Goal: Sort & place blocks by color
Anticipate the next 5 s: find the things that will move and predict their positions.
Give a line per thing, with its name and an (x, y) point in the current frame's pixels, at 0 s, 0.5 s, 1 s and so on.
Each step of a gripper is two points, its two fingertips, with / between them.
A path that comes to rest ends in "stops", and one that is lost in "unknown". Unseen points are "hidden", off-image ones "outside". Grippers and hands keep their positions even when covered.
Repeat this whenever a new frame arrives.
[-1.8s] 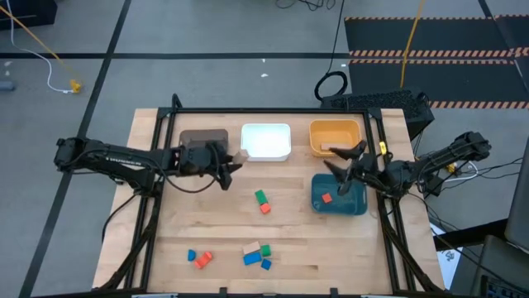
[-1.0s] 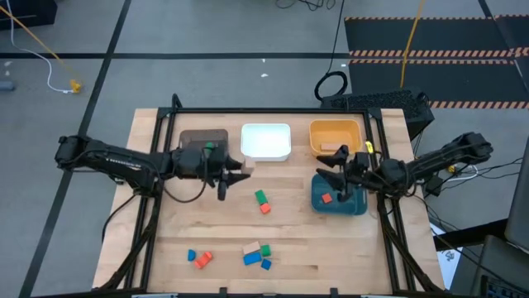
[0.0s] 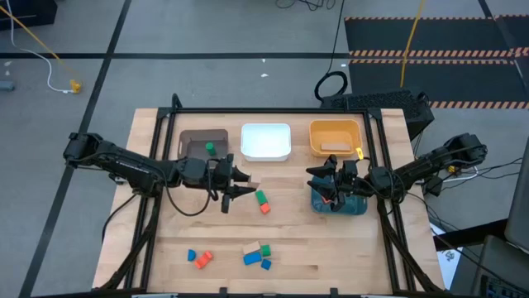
short wooden block: (253, 184) (255, 171) (258, 159) (265, 156) (269, 163) (269, 165) (272, 164) (284, 153) (297, 142) (322, 124) (337, 114)
robot's left gripper: (257, 181)/(256, 188) (257, 176)/(257, 184) (257, 157)/(258, 165) (268, 157)/(269, 164) (271, 166)/(271, 173) (271, 167)/(272, 174) (271, 170)/(271, 178) (271, 170)/(271, 183) (266, 148)/(269, 159) (246, 98)/(253, 109) (214, 41)/(225, 49)
robot's right gripper: (307, 180)/(306, 169) (308, 180)/(307, 169) (306, 153)/(311, 144) (298, 160)/(298, 151) (281, 172)/(282, 158) (268, 174)/(268, 159) (268, 168)/(268, 162) (270, 167)/(270, 161) (295, 145)/(297, 139) (322, 119)/(327, 115) (330, 127)/(335, 126)

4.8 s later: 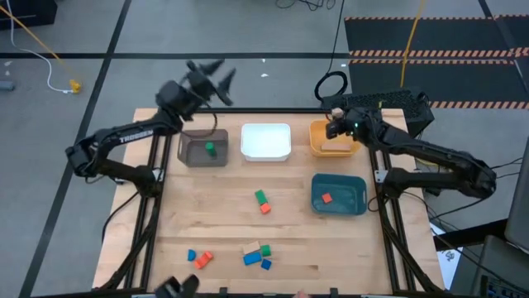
short wooden block: (337, 114) hidden hidden hidden (330, 140) stops
robot's left gripper: (224, 57)/(235, 67) (216, 45)/(227, 52) (241, 85)/(247, 95) (254, 145)/(256, 155) (251, 183)/(252, 195) (255, 188)/(254, 200) (256, 187)/(256, 199) (247, 189)/(247, 201) (233, 196)/(235, 207) (229, 202)/(230, 213) (228, 206)/(229, 218)
robot's right gripper: (334, 116)/(339, 115) (329, 139)/(334, 139) (328, 141)/(335, 138) (326, 126)/(331, 122) (311, 156)/(314, 150) (300, 176)/(303, 170) (286, 191)/(288, 184) (271, 198)/(275, 185) (266, 195)/(271, 185) (258, 205)/(264, 195) (258, 209)/(265, 199)

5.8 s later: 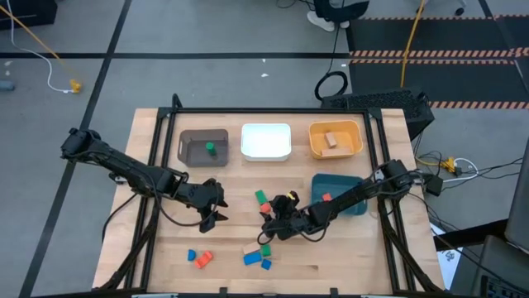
red cube: (265, 208) (265, 208) (265, 208) (264, 209) (293, 193) (323, 190) (331, 193) stops
robot's left gripper: (228, 207)/(228, 219) (228, 207)/(228, 219) (228, 207)/(228, 219) (228, 207)/(228, 219) (233, 202)/(234, 214) (241, 187)/(244, 200) (242, 176)/(246, 187) (242, 174)/(246, 185) (242, 174)/(246, 185) (252, 181)/(255, 193) (259, 186)/(262, 198)
robot's right gripper: (260, 211)/(269, 202) (261, 212)/(269, 202) (261, 210)/(266, 204) (259, 213)/(262, 208) (290, 194)/(293, 189) (324, 192)/(328, 188) (329, 196)/(334, 192) (326, 195)/(331, 190) (317, 183)/(319, 177) (317, 175)/(319, 166) (316, 176)/(317, 167)

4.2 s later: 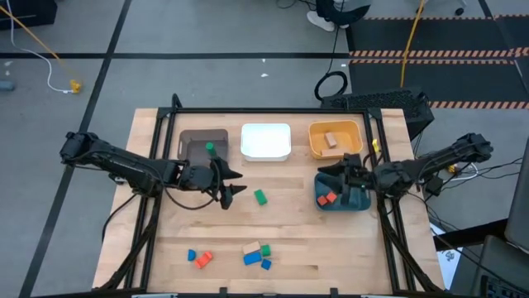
green rectangular block: (260, 197) (260, 197) (260, 197) (260, 197) (260, 197) (260, 197) (261, 197) (270, 195) (269, 176) hidden hidden
robot's left gripper: (243, 176)/(247, 187) (257, 184)/(260, 196) (259, 189)/(260, 202) (263, 189)/(259, 202) (264, 195)/(260, 207) (265, 196)/(260, 206) (266, 195)/(263, 202) (275, 194)/(273, 201) (278, 173)/(278, 181) (226, 135)/(231, 140) (204, 139)/(210, 142)

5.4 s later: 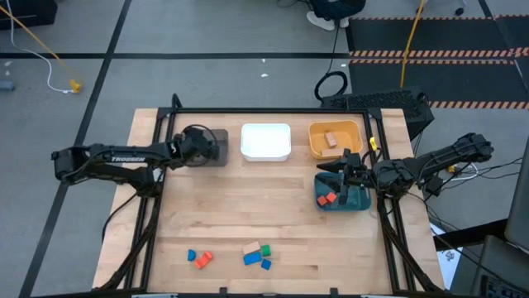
red arch block: (203, 260) (203, 260) (203, 260) (203, 260) (203, 260) (203, 260) (203, 260) hidden hidden hidden (275, 195)
robot's left gripper: (204, 138)/(213, 141) (218, 147)/(225, 152) (232, 179)/(238, 188) (231, 221)/(237, 230) (210, 243)/(221, 253) (205, 249)/(213, 257) (205, 251)/(215, 262) (207, 252)/(212, 259) (223, 243)/(226, 250) (261, 219)/(263, 227) (280, 189)/(282, 198)

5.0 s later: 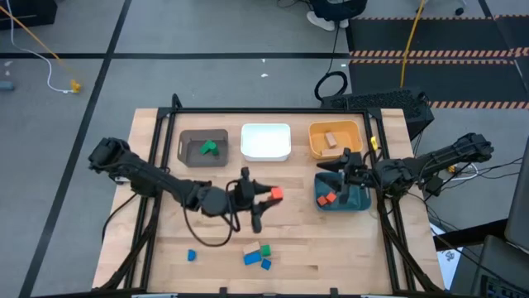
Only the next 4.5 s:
red arch block: (275, 195) (285, 180) (289, 179) (289, 179) (289, 180) (289, 178) (290, 177) (291, 180) stops
robot's left gripper: (280, 189)/(282, 198) (287, 165)/(291, 173) (293, 172)/(295, 180) (293, 171)/(295, 179) (293, 172)/(295, 180) (293, 170)/(295, 178) (293, 168)/(295, 176) (294, 167)/(296, 176) (296, 175)/(297, 185) (296, 177)/(297, 187)
robot's right gripper: (316, 175)/(317, 166) (319, 172)/(318, 164) (301, 187)/(300, 178) (297, 188)/(297, 178) (298, 187)/(298, 176) (298, 188)/(298, 178) (298, 183)/(298, 173) (296, 194)/(295, 177) (295, 193)/(293, 175) (285, 191)/(285, 174)

